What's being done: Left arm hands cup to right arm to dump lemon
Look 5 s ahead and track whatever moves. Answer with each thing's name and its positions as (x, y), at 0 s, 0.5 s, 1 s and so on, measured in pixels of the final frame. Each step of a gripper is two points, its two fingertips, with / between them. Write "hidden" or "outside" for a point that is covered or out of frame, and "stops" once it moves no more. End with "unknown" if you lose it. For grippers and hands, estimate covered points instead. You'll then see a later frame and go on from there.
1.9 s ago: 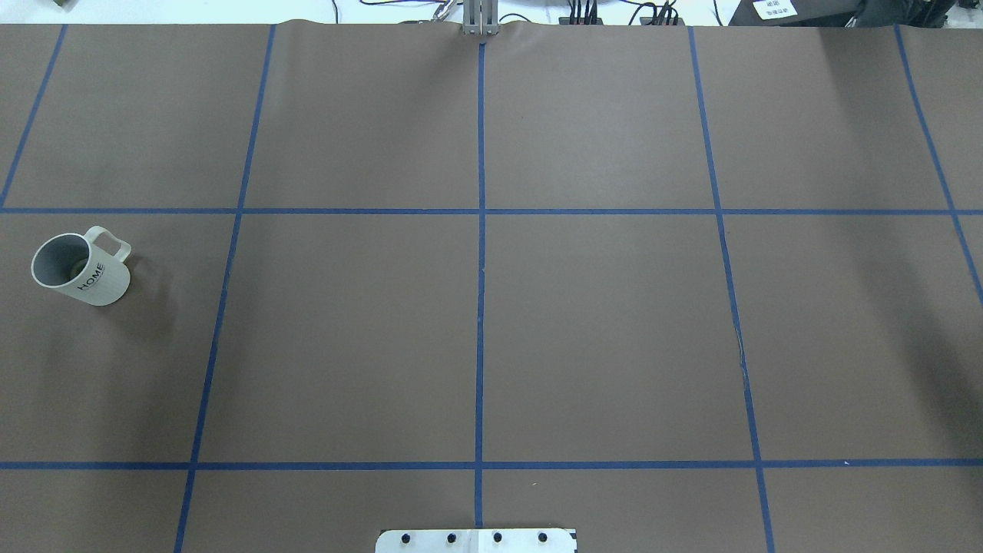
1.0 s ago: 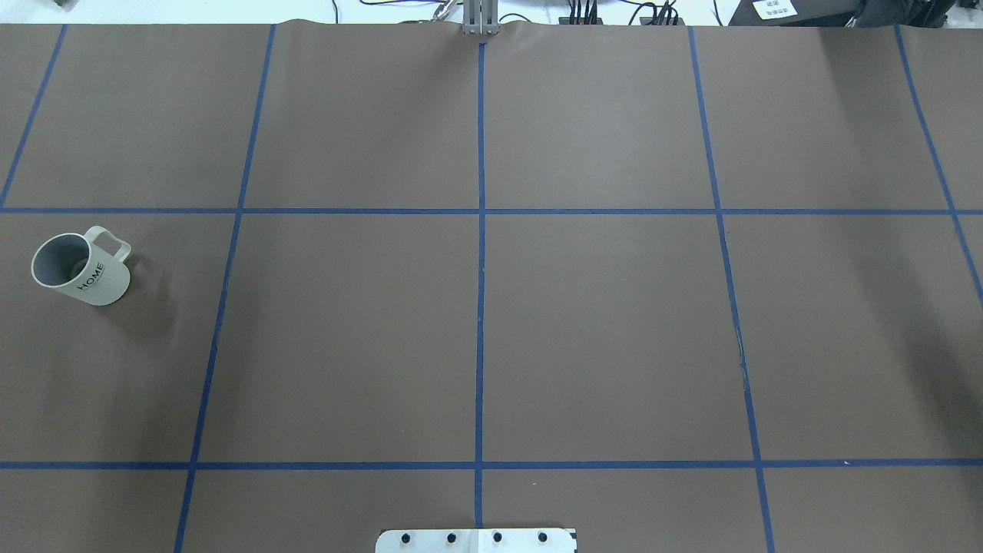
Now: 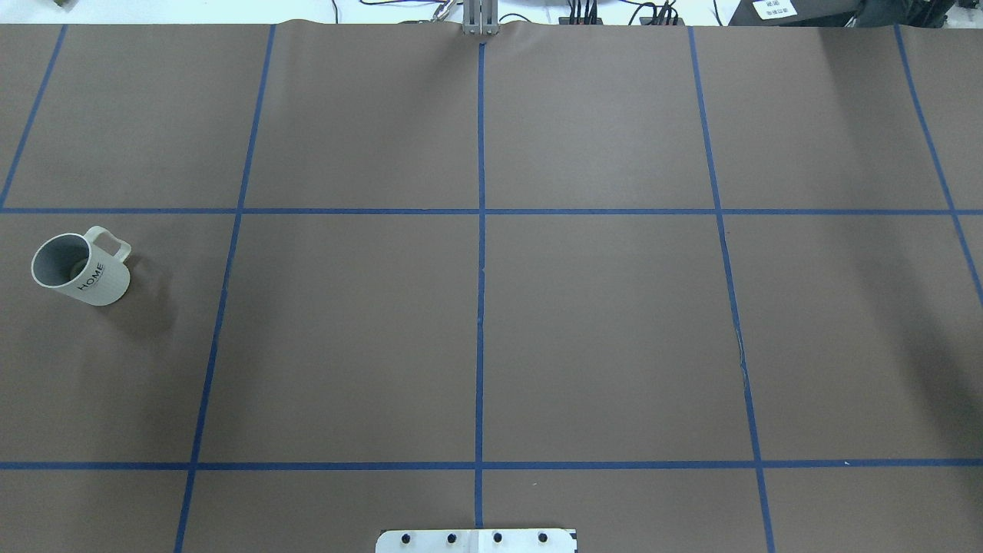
white mug: (83, 267) (83, 267) (83, 267) (83, 267) (93, 265) (142, 222) (206, 164) (328, 138) (416, 117) (450, 119) (466, 129)
robot's left gripper: outside outside/(29, 250) outside/(47, 254) (8, 269)/(66, 269) (45, 271)/(68, 271) (93, 231)/(96, 231) (170, 172)/(172, 171) (290, 150)/(293, 149) (390, 127)/(392, 126) (431, 129)/(434, 127) (441, 138)/(444, 136)
robot's right gripper: outside outside outside outside outside outside (959, 189)/outside (837, 190)/(880, 170) (746, 175)/(790, 153) (634, 198)/(685, 174) (525, 248)/(586, 225)

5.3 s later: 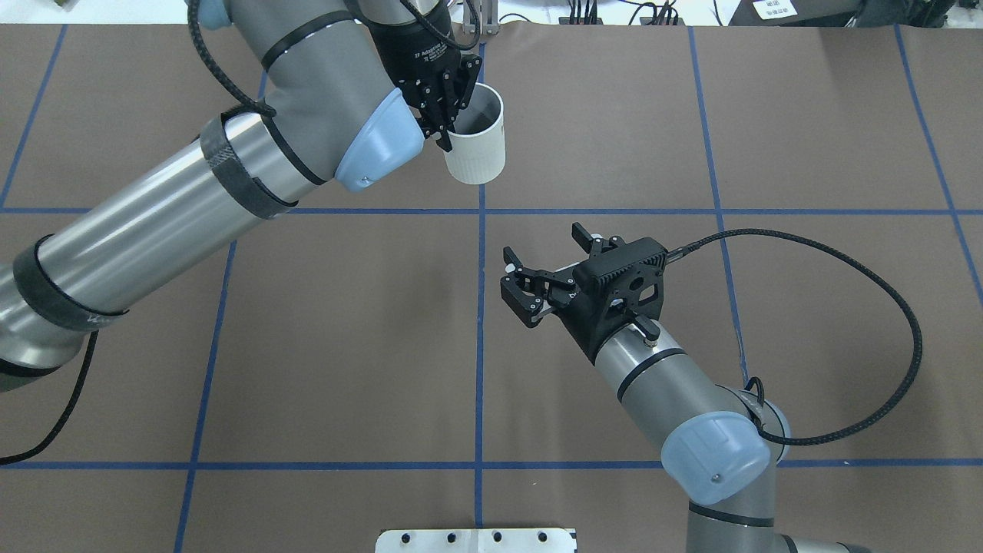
white mug: (475, 134) (498, 150) (514, 170) (525, 183) (535, 194) (539, 199) (541, 201) (542, 203) (542, 200) (542, 190) (593, 182)
lemon: hidden hidden hidden hidden hidden hidden hidden (541, 213) (542, 211) (542, 205) (590, 201)
robot's left gripper: (448, 148)/(450, 146) (470, 164)/(472, 162) (491, 186)/(493, 184) (499, 201)/(501, 199) (509, 210)/(511, 208) (514, 218)/(516, 216) (515, 221)/(518, 219) (518, 226)/(520, 224) (503, 236)/(536, 208) (475, 189)/(534, 137) (409, 159)/(469, 103)
robot's right gripper: (506, 251)/(569, 228) (493, 244)/(557, 224) (492, 231)/(556, 212) (497, 214)/(562, 196) (499, 213)/(563, 196) (499, 214)/(564, 197) (501, 215)/(565, 198) (502, 219)/(563, 202) (503, 220)/(560, 203) (503, 212)/(560, 197) (553, 203)/(610, 189)

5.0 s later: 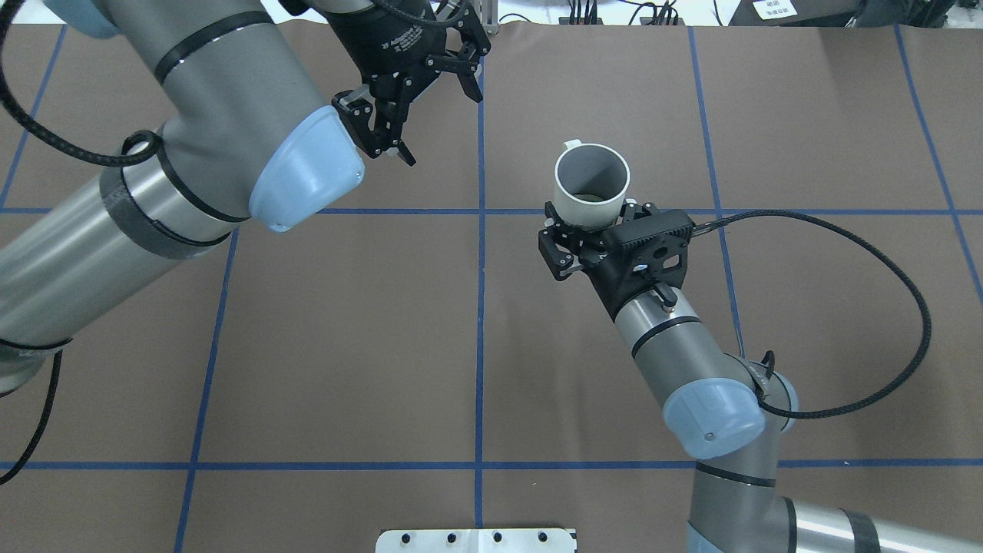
white mug: (590, 183) (687, 164) (789, 184) (892, 210) (965, 229) hidden hidden hidden hidden hidden hidden
robot's left gripper: (411, 159)/(471, 103) (376, 167)/(436, 114) (372, 172)/(431, 120) (370, 174)/(429, 122) (371, 176)/(430, 124) (377, 185)/(436, 134) stops
robot's right gripper: (550, 204)/(607, 189) (637, 184)/(693, 170) (745, 185)/(798, 174) (855, 208)/(895, 207) (956, 241)/outside outside outside outside outside outside outside

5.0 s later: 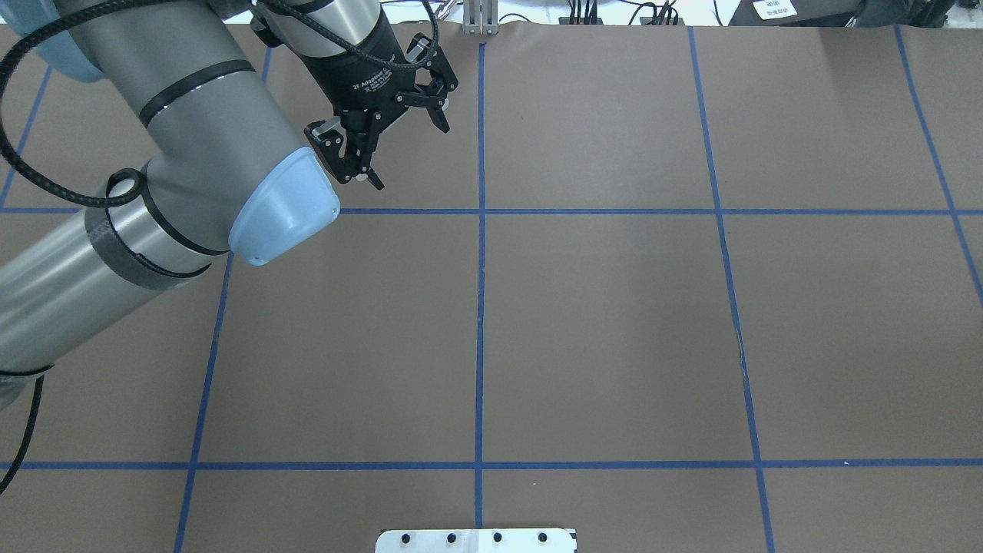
robot's left gripper: (380, 182)/(440, 131) (386, 179)/(446, 127) (392, 169)/(453, 116) (393, 158)/(456, 104) (393, 146)/(457, 89) (390, 142)/(455, 85) (385, 135)/(451, 79) (380, 133)/(447, 78) stops

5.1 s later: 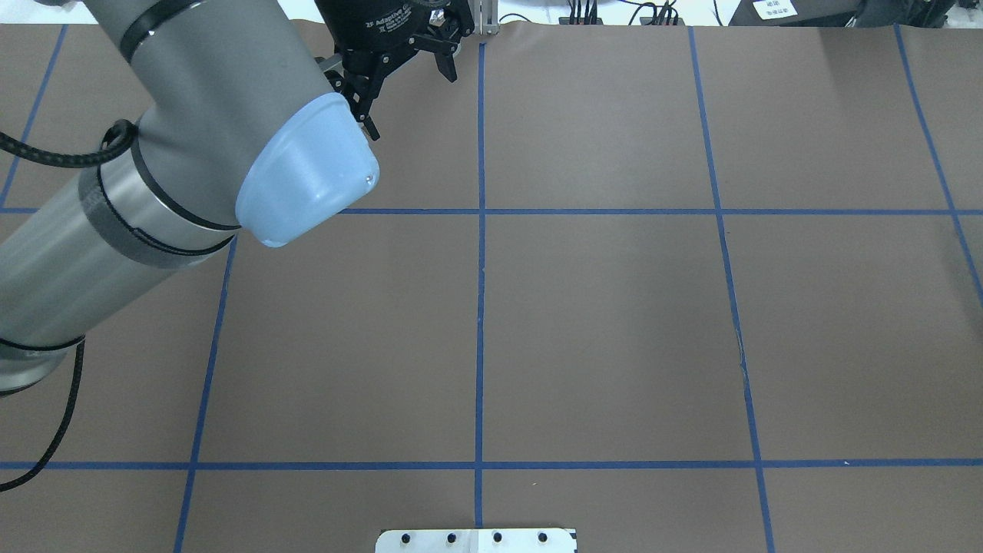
white mug: hidden hidden (972, 206) (894, 186) (789, 171) (686, 163) (607, 162) (583, 174) (559, 186) (539, 197) (539, 201)
robot's left gripper: (375, 131)/(445, 79) (376, 140)/(446, 89) (372, 147)/(441, 99) (371, 148)/(440, 101) (381, 145)/(450, 102) (399, 147)/(465, 106) (410, 152)/(475, 112) (447, 147)/(512, 112) (464, 175)/(526, 146) (482, 195)/(538, 170) (491, 209)/(543, 187)
robot's right gripper: outside outside outside/(953, 224) (870, 174)/(875, 199) (696, 165)/(731, 178) (592, 162)/(637, 172) (558, 173)/(609, 175) (529, 186)/(582, 183) (520, 202)/(575, 198) (503, 208)/(559, 204) (501, 209)/(558, 204)

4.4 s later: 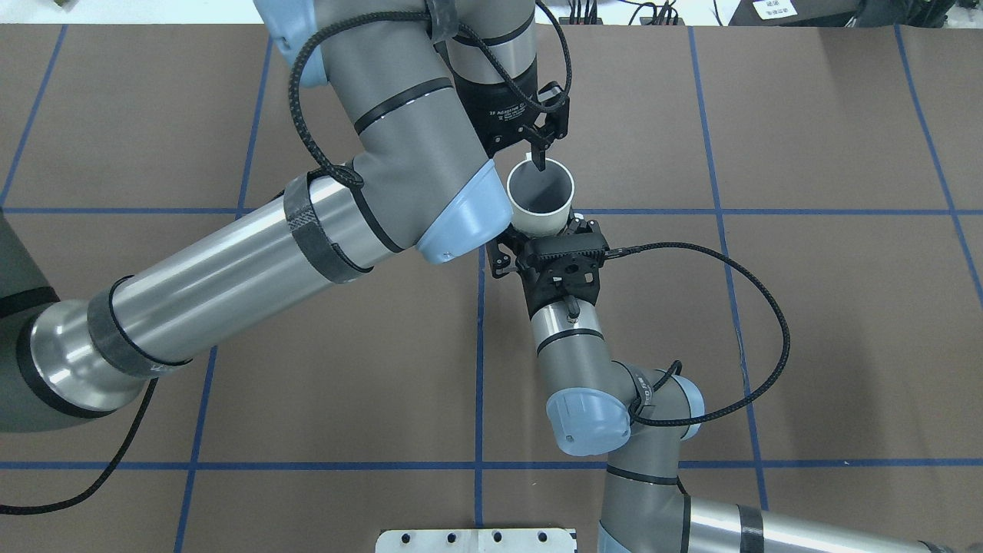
white mug: (539, 197) (539, 200) (539, 203) (540, 203) (541, 203) (542, 203) (542, 203) (545, 203) (544, 201) (541, 192) (523, 148)
robot's left gripper: (480, 192)/(537, 167) (490, 206)/(543, 183) (496, 214)/(539, 196) (497, 216)/(537, 199) (502, 216)/(532, 203) (505, 215)/(527, 206) (511, 213)/(521, 209) (515, 211)/(518, 210) (513, 210)/(516, 208) (509, 197)/(512, 195) (495, 157)/(498, 155)
robot's right gripper: (504, 207)/(561, 202) (502, 209)/(558, 204) (500, 209)/(557, 204) (500, 207)/(557, 203) (502, 207)/(558, 202) (504, 208)/(560, 203) (503, 208)/(559, 203) (501, 209)/(564, 204) (505, 210)/(568, 205) (500, 223)/(563, 217) (503, 229)/(566, 222)

